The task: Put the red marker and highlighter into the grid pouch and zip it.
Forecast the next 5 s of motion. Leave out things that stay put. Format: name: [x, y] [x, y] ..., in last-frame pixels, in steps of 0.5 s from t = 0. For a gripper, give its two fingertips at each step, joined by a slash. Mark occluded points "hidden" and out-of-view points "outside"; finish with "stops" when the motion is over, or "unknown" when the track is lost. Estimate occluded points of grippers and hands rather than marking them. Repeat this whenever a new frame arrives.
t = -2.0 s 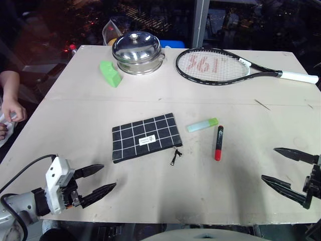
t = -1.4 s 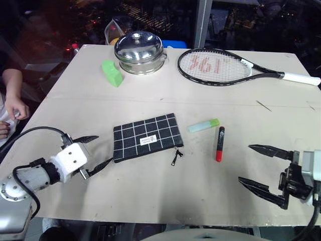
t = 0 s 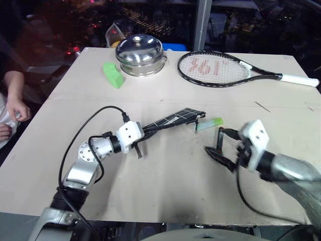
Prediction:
black grid pouch: [174, 121] [177, 122] [179, 123] [182, 123] [185, 121] [188, 119] [193, 116] [195, 115] [193, 119] [189, 114] [184, 112]
left gripper: [157, 127]/[159, 131] [160, 128]/[161, 131] [161, 128]/[163, 131] [165, 127]/[166, 130] [169, 123]/[170, 127] [172, 121]/[174, 125] [177, 119]/[179, 123] [179, 118]/[180, 122] [177, 122]/[178, 126] [173, 120]/[174, 123] [166, 120]/[167, 124]
right gripper: [220, 130]/[204, 148] [207, 125]/[194, 134] [199, 124]/[191, 130] [193, 124]/[187, 130] [184, 124]/[180, 129] [172, 123]/[171, 126] [169, 123]/[168, 125] [167, 123]/[166, 125] [166, 126]/[164, 129] [166, 123]/[163, 127] [181, 123]/[174, 130]

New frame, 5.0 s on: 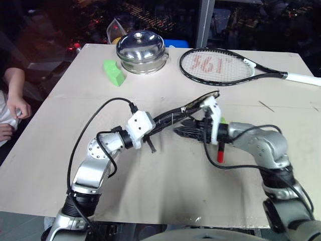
black grid pouch: [184, 112] [176, 115] [176, 116] [178, 120] [171, 117] [172, 118] [156, 114] [157, 115] [164, 117] [174, 119] [175, 116]
green highlighter: [208, 124] [208, 124] [208, 124] [208, 124] hidden hidden [208, 124] [203, 119] [195, 110] hidden [182, 119]
left gripper: [166, 120]/[167, 124] [158, 124]/[160, 128] [156, 124]/[158, 127] [163, 122]/[165, 126] [161, 118]/[162, 122] [157, 123]/[159, 126] [141, 121]/[143, 125] [143, 122]/[144, 126] [151, 123]/[153, 127] [164, 125]/[165, 128] [160, 121]/[162, 125]
right gripper: [181, 123]/[174, 130] [197, 105]/[196, 108] [192, 106]/[190, 109] [185, 118]/[183, 122] [174, 111]/[172, 122] [180, 105]/[176, 130] [201, 108]/[195, 129] [199, 110]/[197, 126] [192, 109]/[191, 117] [176, 116]/[176, 124] [199, 116]/[200, 136]

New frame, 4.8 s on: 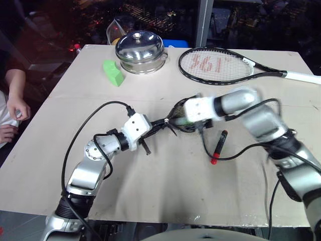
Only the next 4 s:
black grid pouch: [177, 118] [173, 113] [172, 115] [176, 117] [183, 116] [184, 115] [181, 112] [182, 116] [183, 116]
red and black marker: [217, 147] [217, 147] [212, 136] [204, 120] hidden hidden hidden hidden hidden
left gripper: [162, 123]/[164, 126] [156, 119]/[158, 123] [156, 122]/[157, 126] [161, 124]/[163, 128] [168, 124]/[169, 127] [167, 122]/[169, 125] [165, 119]/[167, 123] [165, 123]/[166, 126] [165, 124]/[167, 128]
right gripper: [187, 108]/[185, 127] [218, 127]/[222, 150] [213, 127]/[214, 139] [202, 118]/[202, 123] [189, 109]/[189, 117] [183, 114]/[180, 126] [175, 119]/[166, 133] [198, 115]/[195, 121] [220, 108]/[218, 112]

